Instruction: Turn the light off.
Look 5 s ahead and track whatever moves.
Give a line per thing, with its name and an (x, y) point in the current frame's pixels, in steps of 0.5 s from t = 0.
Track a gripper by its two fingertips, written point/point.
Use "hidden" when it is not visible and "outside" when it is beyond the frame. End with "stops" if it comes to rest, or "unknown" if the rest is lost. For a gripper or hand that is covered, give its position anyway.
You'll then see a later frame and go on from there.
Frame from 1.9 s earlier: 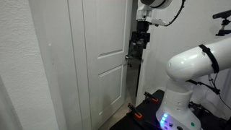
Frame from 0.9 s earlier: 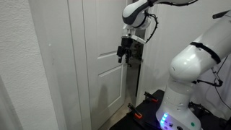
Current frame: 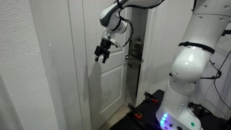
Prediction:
gripper: (103, 63)/(96, 62) (90, 60)/(85, 59) (84, 55)/(79, 58) (80, 50)/(77, 53) (74, 47)/(74, 47) (70, 48)/(70, 48) (66, 54)/(65, 54) (61, 62)/(61, 62) (57, 59)/(57, 60) (57, 58)/(57, 58) (56, 57)/(56, 57)

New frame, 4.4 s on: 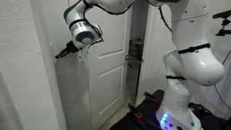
gripper: (57, 58)/(57, 58) (56, 57)/(56, 57) (57, 59)/(57, 59) (57, 58)/(57, 58) (58, 57)/(58, 57) (57, 55)/(57, 55) (54, 53)/(54, 53) (54, 53)/(54, 53) (55, 58)/(55, 58) (57, 62)/(57, 62) (68, 71)/(68, 71)

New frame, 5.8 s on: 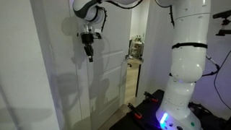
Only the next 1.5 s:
gripper: (91, 62)/(91, 62) (108, 49)/(108, 49) (131, 37)/(131, 37) (142, 30)/(143, 26)

